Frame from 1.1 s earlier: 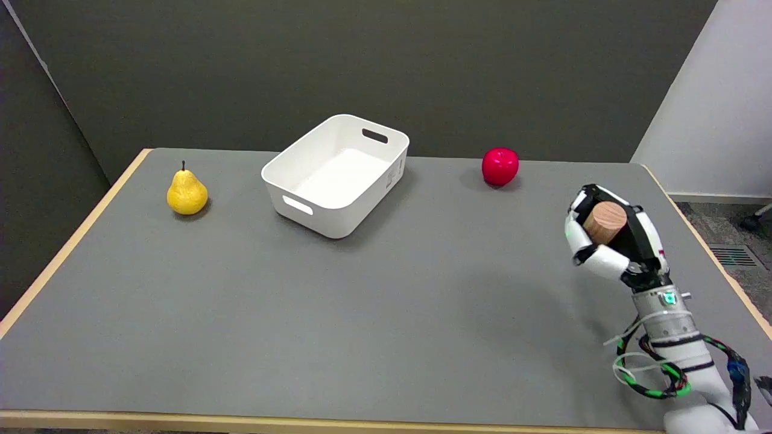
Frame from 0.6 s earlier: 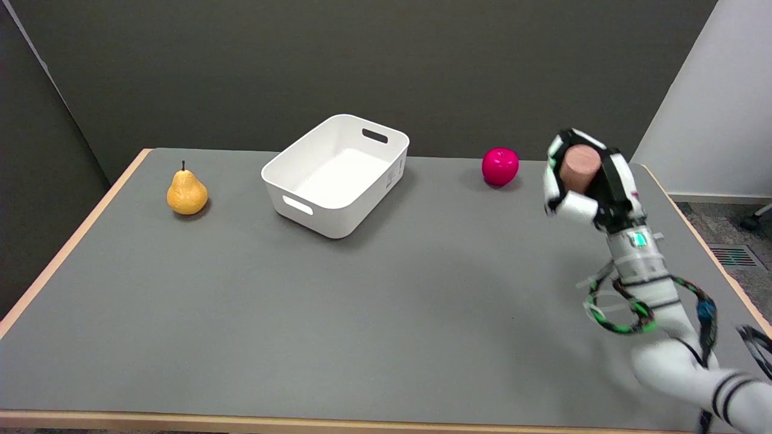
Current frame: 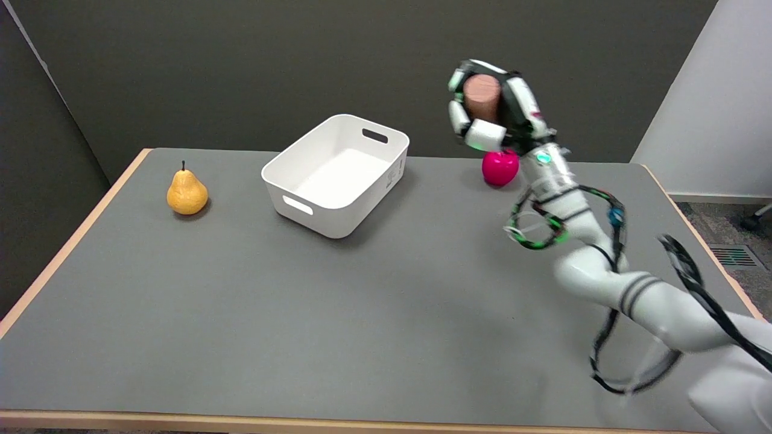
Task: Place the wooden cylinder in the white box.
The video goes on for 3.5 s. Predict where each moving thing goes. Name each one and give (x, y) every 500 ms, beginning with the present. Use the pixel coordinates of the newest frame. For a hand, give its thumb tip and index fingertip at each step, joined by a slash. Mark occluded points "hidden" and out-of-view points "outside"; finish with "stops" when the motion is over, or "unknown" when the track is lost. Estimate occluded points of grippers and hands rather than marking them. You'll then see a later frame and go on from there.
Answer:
wooden cylinder: (481, 99) (392, 91) (341, 106) (331, 124) (335, 136) (338, 148) (327, 169) (311, 193)
five-fingered robot hand: (455, 104)/(454, 90) (367, 102)/(362, 86) (320, 121)/(313, 105) (311, 140)/(303, 123) (315, 153)/(305, 133) (319, 166)/(307, 143) (312, 157)/(308, 123) (303, 142)/(309, 96)

